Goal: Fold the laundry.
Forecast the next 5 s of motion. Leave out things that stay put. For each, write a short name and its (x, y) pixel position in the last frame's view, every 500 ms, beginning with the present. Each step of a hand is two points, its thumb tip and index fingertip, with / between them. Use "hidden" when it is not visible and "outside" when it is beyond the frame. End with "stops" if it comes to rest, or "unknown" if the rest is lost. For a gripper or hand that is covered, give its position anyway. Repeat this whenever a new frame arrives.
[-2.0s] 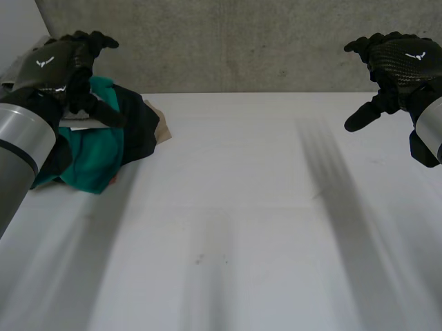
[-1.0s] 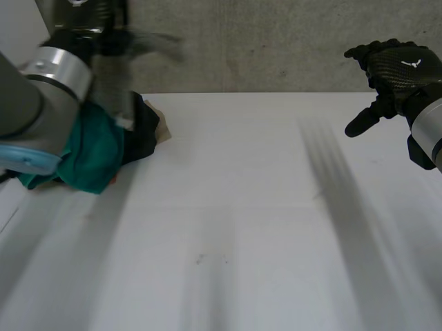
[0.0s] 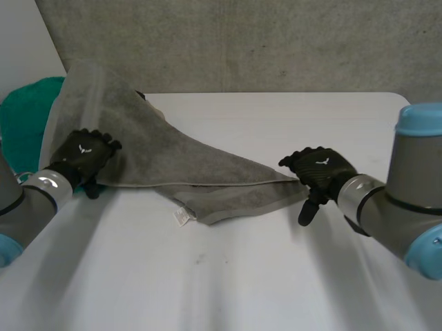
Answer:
gray towel: (152, 150) (165, 140) (177, 130) (190, 121) (232, 76) (265, 61) (260, 165) (268, 198) (268, 190) (270, 188) (276, 194)
left robot hand: (93, 196)/(119, 146) (85, 142)/(104, 103) (77, 88)/(88, 60) (69, 34)/(73, 17) outside outside (144, 222)/(159, 201) (154, 189)/(167, 170) (173, 164)/(192, 132) (168, 178)/(193, 129) (158, 176)/(183, 117)
right robot hand: (303, 222)/(281, 163) (314, 185)/(297, 140) (325, 148)/(314, 117) (336, 110)/(330, 93) outside outside (394, 215)/(376, 196) (401, 196)/(385, 175) (395, 176)/(382, 132) (399, 199)/(387, 171) (347, 171)/(325, 136)

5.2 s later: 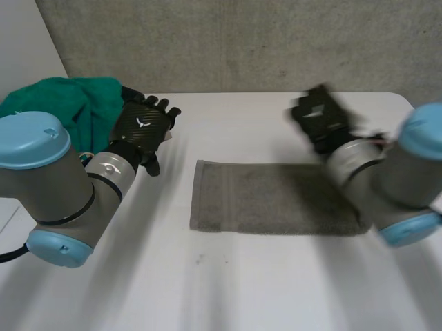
gray towel: (278, 198) (268, 202) (258, 205) (247, 202) (244, 204) (244, 204) (241, 202) (313, 163) (363, 150) (403, 146) (411, 145)
left robot hand: (154, 172)/(178, 111) (166, 175)/(192, 112) (179, 178)/(206, 113) (224, 163)/(241, 93) (216, 232)/(227, 179) (235, 183)/(272, 116) (250, 187)/(294, 115) (250, 182)/(295, 109) (255, 179)/(303, 104) (263, 176)/(312, 100) (162, 100)/(176, 28)
right robot hand: (320, 153)/(293, 112) (311, 169)/(289, 133) (302, 185)/(285, 153) (286, 192)/(272, 128) (271, 230)/(256, 178) (299, 228)/(292, 169) (267, 235)/(262, 194) (333, 163)/(335, 136) outside outside (370, 152)/(345, 91)

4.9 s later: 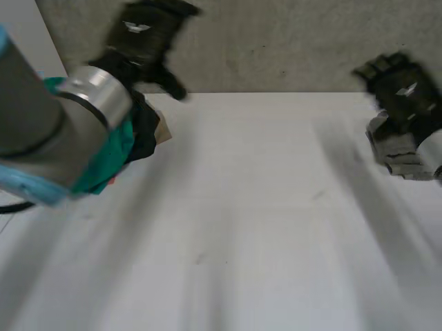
green towel: (68, 134) (73, 134) (267, 164) (302, 214) (306, 204) (295, 172) (242, 197) (228, 187) (230, 182) (233, 168) (240, 213)
left robot hand: (182, 96)/(198, 11) (82, 114)/(87, 95) (250, 131)/(263, 108) (264, 205)/(281, 153) (249, 215)/(263, 185) (224, 166)/(236, 142) (187, 176)/(195, 154) (185, 153)/(192, 132) (180, 150)/(187, 128) (168, 134)/(178, 106) (181, 184)/(201, 130)
right robot hand: (376, 134)/(355, 72) (343, 224)/(306, 167) (354, 205)/(331, 143) (361, 206)/(345, 161) (364, 191)/(348, 169) (348, 106)/(330, 79) (322, 174)/(297, 123) (318, 201)/(291, 166) (321, 178)/(304, 157) (340, 152)/(328, 138) (329, 184)/(318, 172)

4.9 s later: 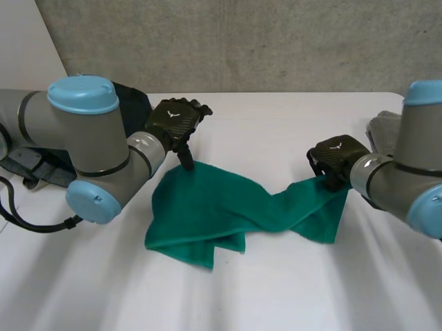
green towel: (240, 212) (240, 213) (241, 208) (242, 204) (239, 188) (237, 169) (239, 148) (248, 125) (254, 122) (255, 148) (254, 162)
left robot hand: (189, 166)/(210, 112) (149, 255)/(166, 202) (145, 221)/(157, 186) (141, 186)/(148, 171) (118, 158)/(125, 146) (91, 132)/(98, 118) (90, 118)/(97, 103) (127, 123)/(135, 105) (147, 121)/(155, 103) (141, 109)/(147, 93) (134, 98)/(139, 84)
right robot hand: (329, 184)/(318, 172) (330, 182)/(320, 170) (336, 179)/(325, 166) (342, 176)/(329, 161) (370, 156)/(356, 139) (404, 132)/(389, 112) (412, 122)/(398, 103) (381, 136)/(371, 118) (361, 154)/(353, 138) (359, 180)/(350, 165) (367, 178)/(357, 163)

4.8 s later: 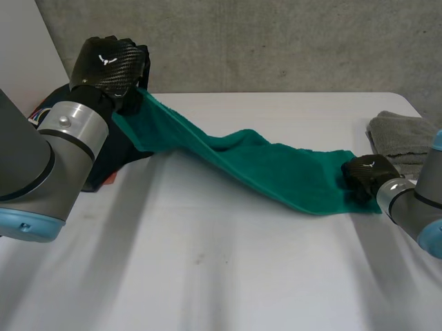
green towel: (256, 164) (252, 158) (249, 152) (250, 81) (266, 213) (264, 197) (263, 195) (262, 194) (262, 194) (281, 196) (272, 201)
left robot hand: (138, 102)/(143, 87) (129, 93)/(134, 80) (119, 84)/(126, 72) (115, 81)/(122, 67) (107, 254)/(124, 234) (153, 163)/(165, 141) (144, 174)/(163, 126) (144, 182)/(164, 121) (150, 187)/(169, 124) (153, 190)/(171, 126) (151, 185)/(170, 120)
right robot hand: (357, 195)/(347, 181) (381, 151)/(372, 136) (405, 107)/(396, 91) (389, 90)/(383, 72) (411, 234)/(390, 217) (381, 170)/(367, 152) (393, 193)/(373, 152) outside (400, 217)/(383, 173) (424, 202)/(414, 175) (329, 206)/(322, 189)

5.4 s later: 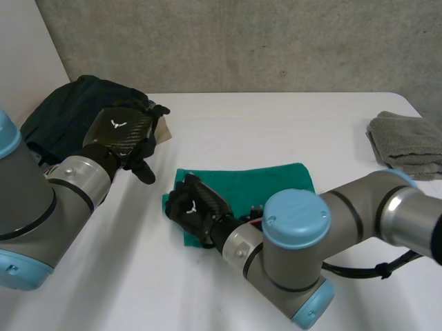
green towel: (243, 207) (257, 209) (248, 212) (236, 214) (234, 215) (233, 216) (233, 216) (230, 192) (372, 85) (411, 101) (413, 132)
left robot hand: (150, 180)/(168, 111) (176, 182)/(197, 112) (179, 177)/(198, 106) (192, 197)/(205, 132) (213, 226)/(223, 169) (203, 200)/(224, 135) (231, 188)/(267, 118) (225, 178)/(261, 108) (220, 158)/(256, 81) (226, 158)/(263, 78) (231, 161)/(269, 81)
right robot hand: (181, 224)/(169, 207) (297, 213)/(275, 180) (276, 224)/(247, 182) (249, 231)/(220, 175) (270, 226)/(255, 167) (270, 232)/(248, 173) (256, 260)/(228, 202) (250, 206)/(232, 170) (393, 91)/(391, 59) outside outside

